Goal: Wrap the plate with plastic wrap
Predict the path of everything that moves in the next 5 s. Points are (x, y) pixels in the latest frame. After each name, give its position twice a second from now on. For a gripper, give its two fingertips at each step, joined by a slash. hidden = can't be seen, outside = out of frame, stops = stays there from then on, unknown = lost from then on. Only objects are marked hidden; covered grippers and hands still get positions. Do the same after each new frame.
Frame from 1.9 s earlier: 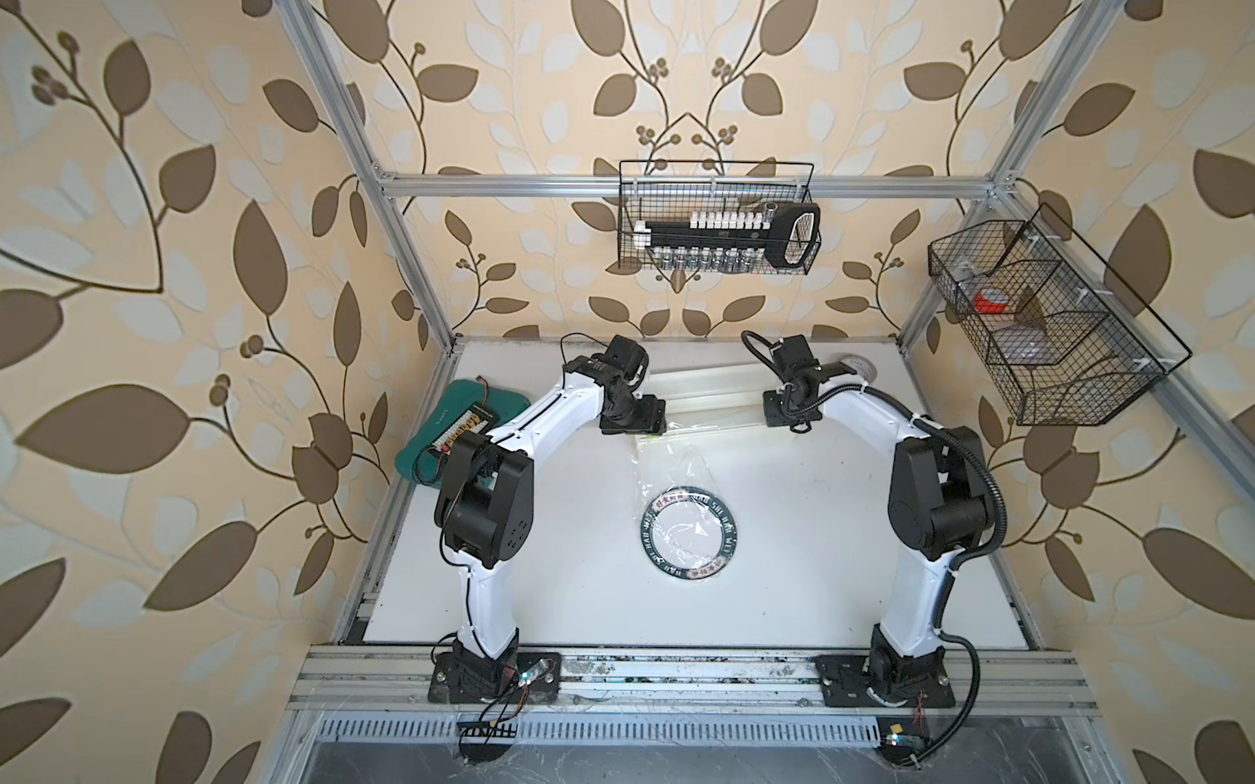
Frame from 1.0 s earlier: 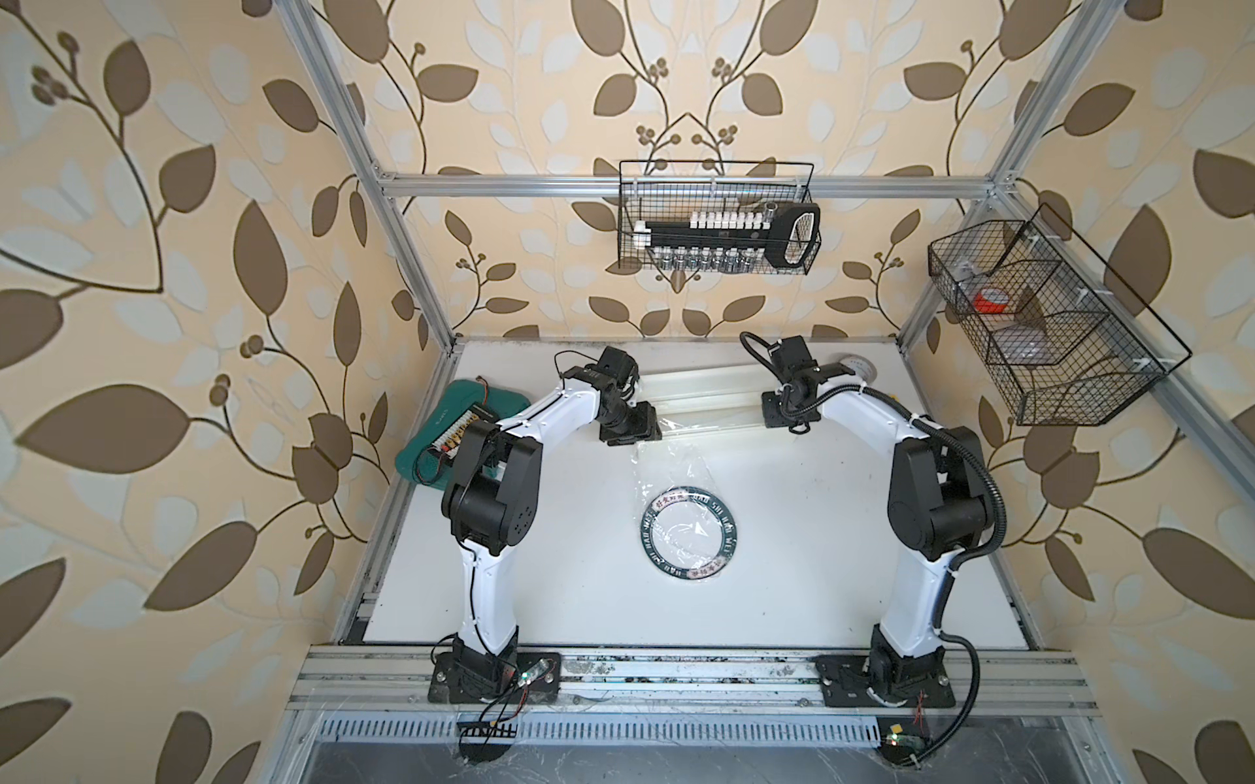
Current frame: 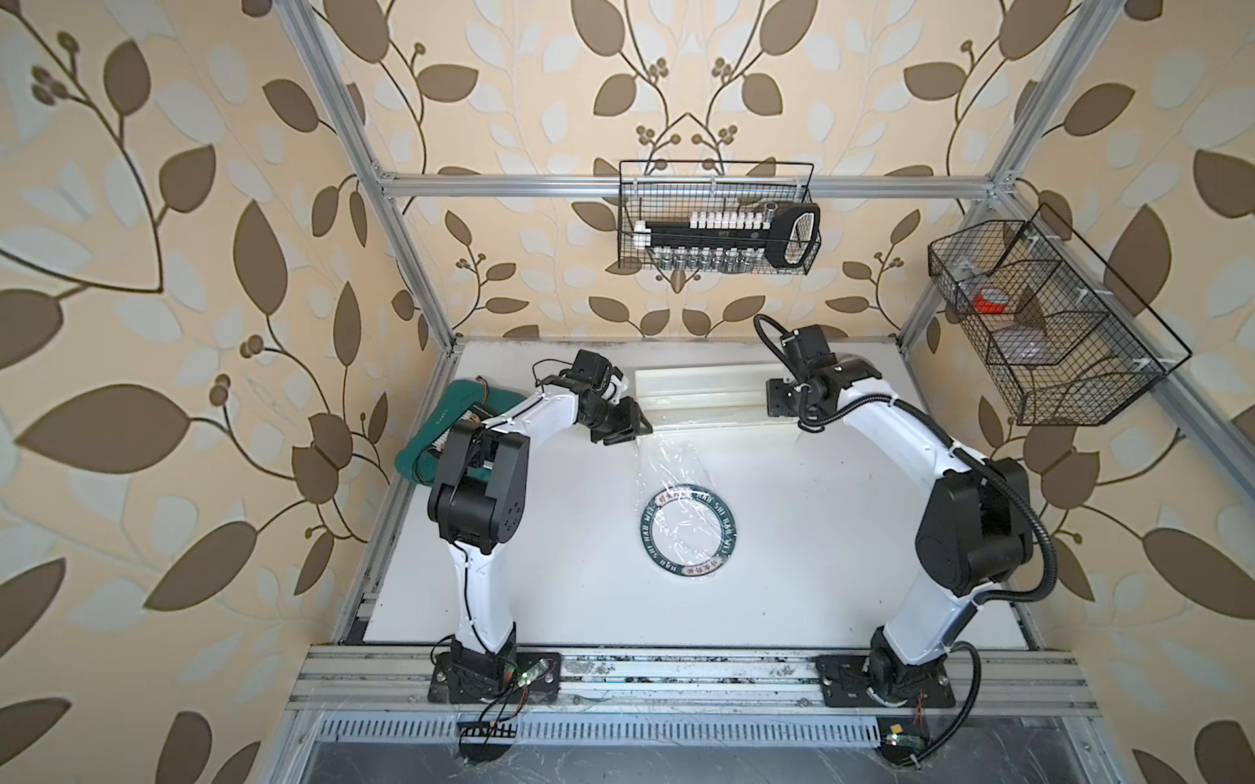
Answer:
white plastic wrap dispenser: (712, 398) (712, 398) (713, 398) (715, 398) (719, 398) (724, 398) (733, 398) (741, 398) (750, 398) stops
robot's left gripper: (637, 437)/(653, 432) (639, 457)/(653, 449) (656, 452)/(657, 452) (656, 472)/(672, 467) (616, 435)/(640, 423) (633, 437)/(652, 425) (649, 415)/(655, 410) (655, 407)/(661, 403) (665, 407)/(671, 403) (662, 409)/(672, 402) (630, 412)/(650, 402)
robot's right gripper: (768, 402)/(795, 402) (695, 425)/(716, 429) (678, 429)/(691, 436) (676, 436)/(692, 444) (655, 448)/(679, 444) (658, 454)/(672, 450) (665, 455)/(665, 455) (671, 463)/(671, 463) (694, 461)/(695, 461) (697, 470)/(698, 470) (703, 474)/(716, 475)

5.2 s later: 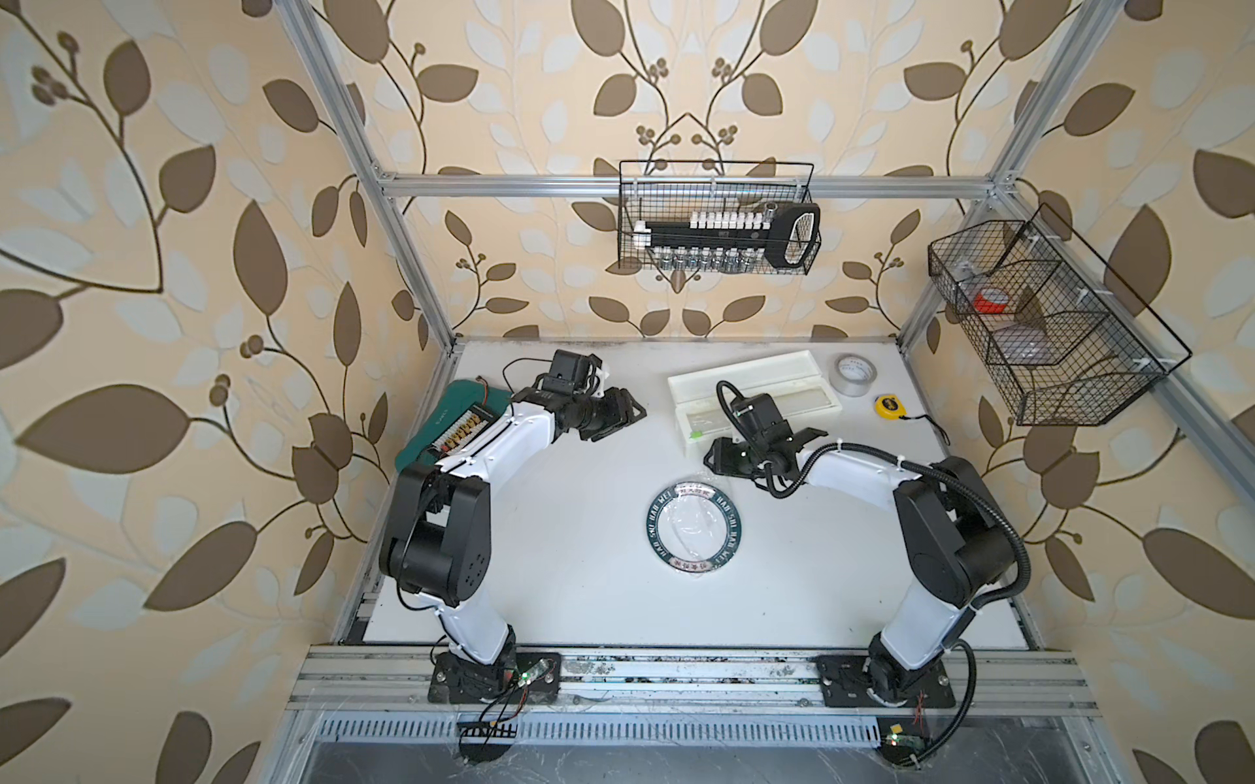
robot's left gripper: (624, 425)/(646, 414) (653, 442)/(673, 432) (665, 427)/(683, 418) (670, 421)/(683, 415) (645, 420)/(663, 409) (634, 471)/(656, 461) (649, 515)/(668, 506) stops
robot's right gripper: (705, 460)/(723, 463) (688, 452)/(704, 450) (707, 465)/(708, 465) (724, 474)/(725, 475) (712, 458)/(729, 462) (742, 499)/(766, 504) (734, 539)/(753, 546) (735, 529)/(746, 531) (729, 520)/(741, 522) (727, 524)/(732, 524) (748, 509)/(748, 509)

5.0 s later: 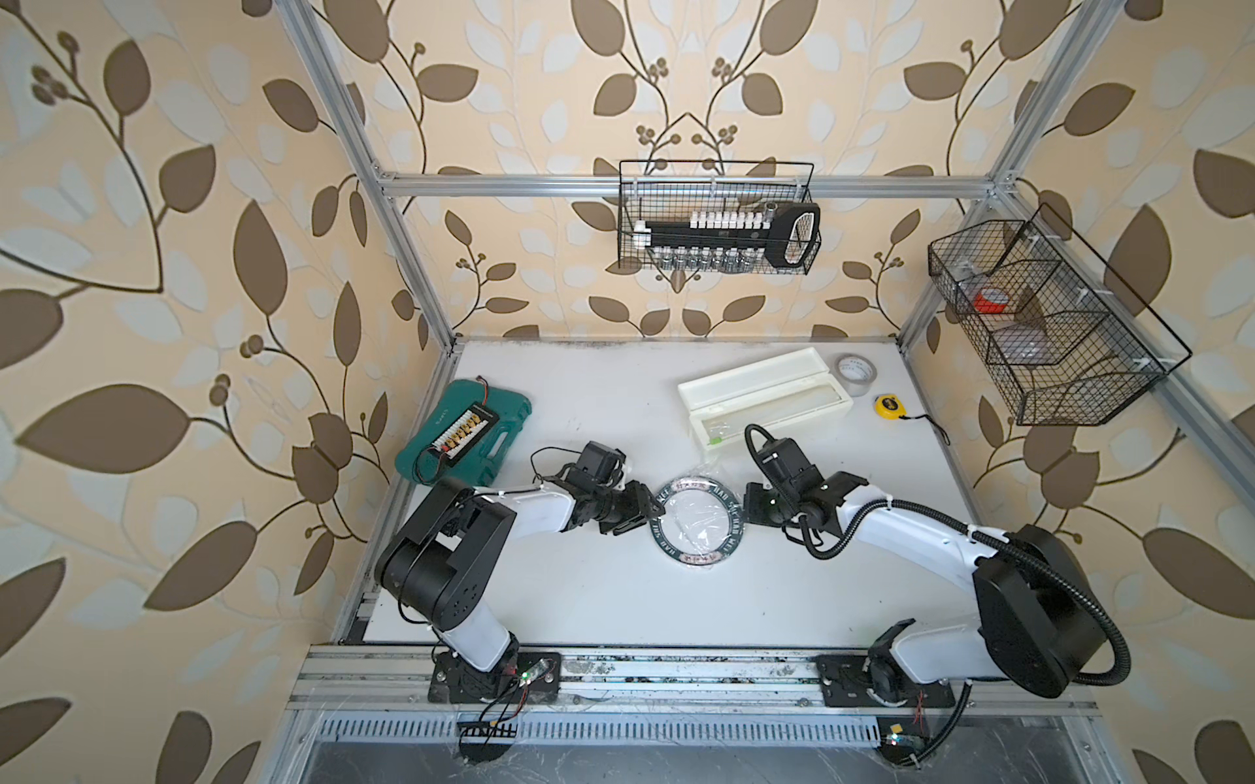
green-rimmed plate: (696, 519) (696, 519) (697, 519) (699, 524) (694, 520) (689, 528) (687, 541) (685, 536) (688, 525) (689, 497) (695, 469)
clear plastic wrap sheet: (698, 512) (698, 512) (699, 512) (700, 516) (694, 512) (689, 521) (687, 536) (685, 533) (688, 523) (689, 496) (695, 469)
robot's left gripper: (646, 521)/(664, 512) (641, 525)/(658, 516) (654, 527)/(665, 519) (665, 537)/(666, 536) (658, 534)/(665, 528) (624, 450)/(651, 440) (657, 478)/(684, 479) (670, 470)/(677, 470) (662, 465)/(662, 464) (691, 452)/(693, 446) (680, 477)/(684, 459)
robot's right gripper: (748, 509)/(748, 509) (748, 518)/(762, 520) (731, 522)/(749, 528) (722, 526)/(735, 534) (724, 514)/(725, 514) (723, 530)/(723, 530) (720, 532)/(721, 533) (717, 533)/(718, 533) (721, 518)/(721, 518) (722, 488)/(722, 488) (729, 466)/(729, 466)

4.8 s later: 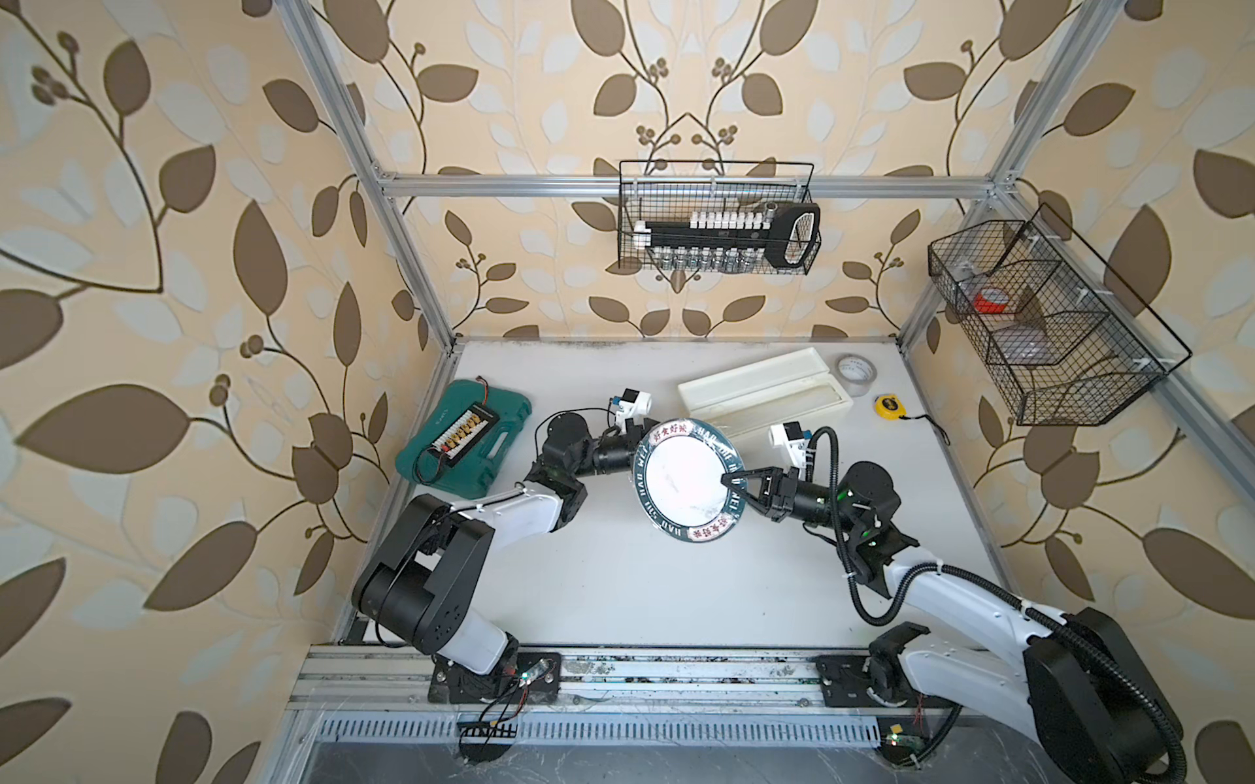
green-rimmed plate: (690, 480) (702, 453) (702, 470) (693, 479) (695, 486) (700, 496) (703, 493) (694, 478) (692, 475) (695, 483) (704, 517)
clear plastic wrap sheet: (690, 480) (702, 453) (702, 470) (693, 479) (695, 486) (700, 496) (703, 493) (694, 478) (692, 475) (695, 483) (704, 517)
robot's left gripper: (693, 452)/(694, 438) (646, 484)/(653, 465) (648, 489)/(662, 470) (666, 484)/(671, 479) (662, 485)/(664, 485) (674, 497)/(676, 496) (676, 491)/(677, 490) (667, 480)/(669, 478) (668, 480)/(669, 479) (671, 488)/(672, 486) (642, 531)/(659, 516)
robot's right gripper: (723, 478)/(723, 479) (734, 463)/(734, 464) (736, 480)/(737, 480) (727, 484)/(727, 485) (744, 486)/(755, 502) (724, 470)/(745, 467) (717, 478)/(718, 478) (748, 468)/(754, 482) (732, 472)/(749, 480) (729, 489)/(730, 490) (743, 539)/(744, 540)

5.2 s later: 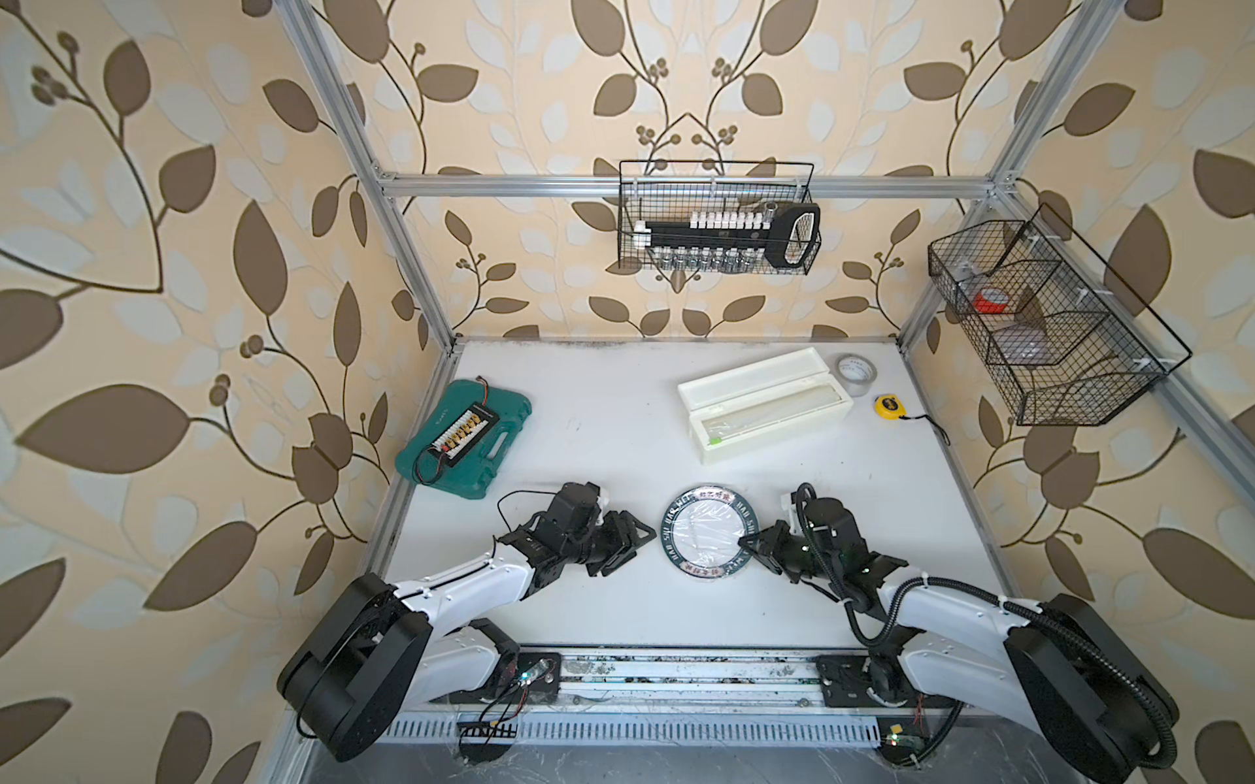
green-rimmed plate: (708, 531) (706, 534) (704, 537) (684, 528) (674, 531) (669, 539) (669, 539) (670, 535) (673, 525) (676, 510) (679, 508)
clear plastic wrap sheet: (708, 531) (706, 534) (704, 537) (684, 528) (674, 531) (669, 539) (669, 539) (670, 535) (673, 525) (676, 510) (679, 508)
robot's left gripper: (635, 551)/(653, 533) (645, 558)/(664, 540) (667, 555)/(681, 543) (662, 531)/(674, 521) (610, 545)/(632, 525) (626, 575)/(648, 556) (637, 577)/(656, 561) (642, 568)/(655, 558) (650, 550)/(655, 546) (657, 526)/(659, 523) (660, 525)/(662, 524)
robot's right gripper: (741, 543)/(741, 544) (744, 545)/(766, 563) (729, 534)/(747, 540) (718, 557)/(723, 560) (705, 563)/(707, 565) (711, 534)/(738, 545) (684, 505)/(711, 501) (682, 521)/(708, 517) (694, 514)/(710, 524) (699, 493)/(714, 509) (714, 493)/(731, 509)

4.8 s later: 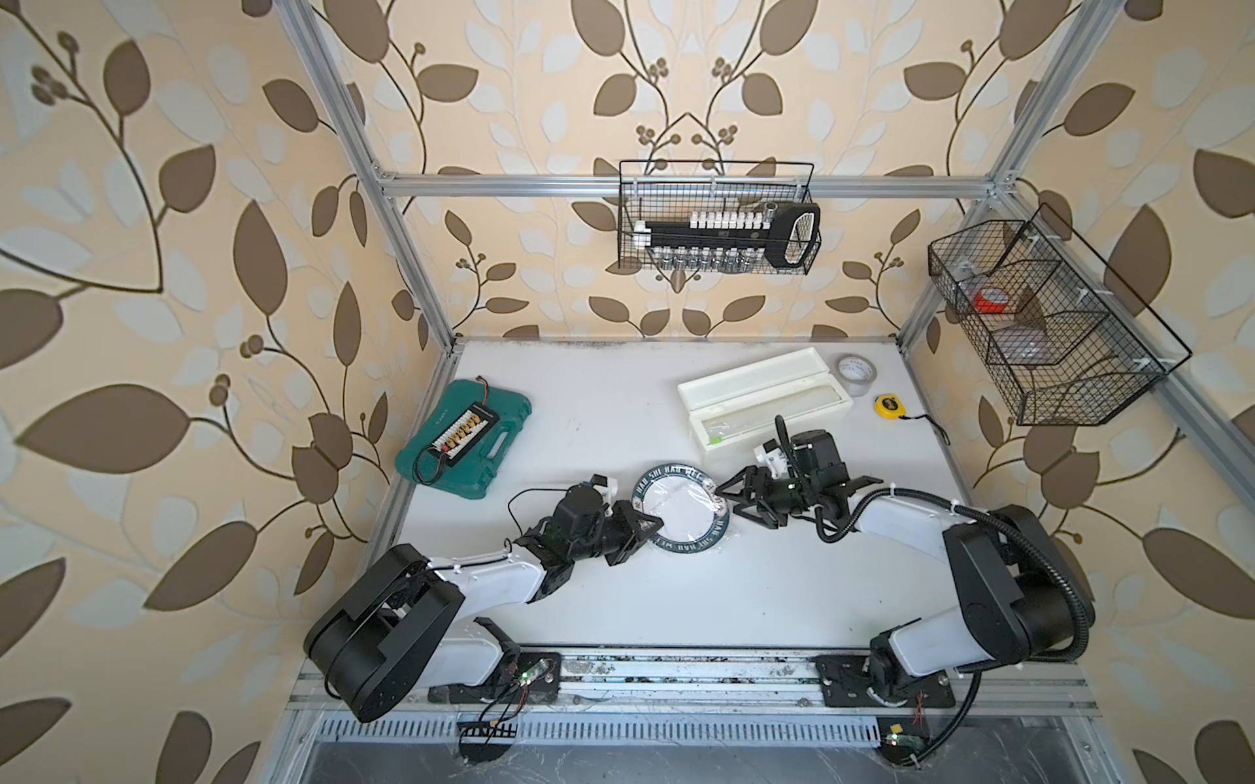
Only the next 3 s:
robot's left gripper: (660, 525)/(661, 523) (662, 524)/(663, 522) (672, 528)/(674, 525) (643, 560)/(660, 547) (615, 512)/(639, 505) (499, 476)/(542, 469) (498, 471)/(545, 466)
robot's right gripper: (717, 492)/(733, 509) (698, 497)/(713, 512) (716, 515)/(718, 518) (715, 515)/(725, 524) (751, 477)/(780, 487) (834, 434)/(876, 444) (829, 441)/(877, 450)

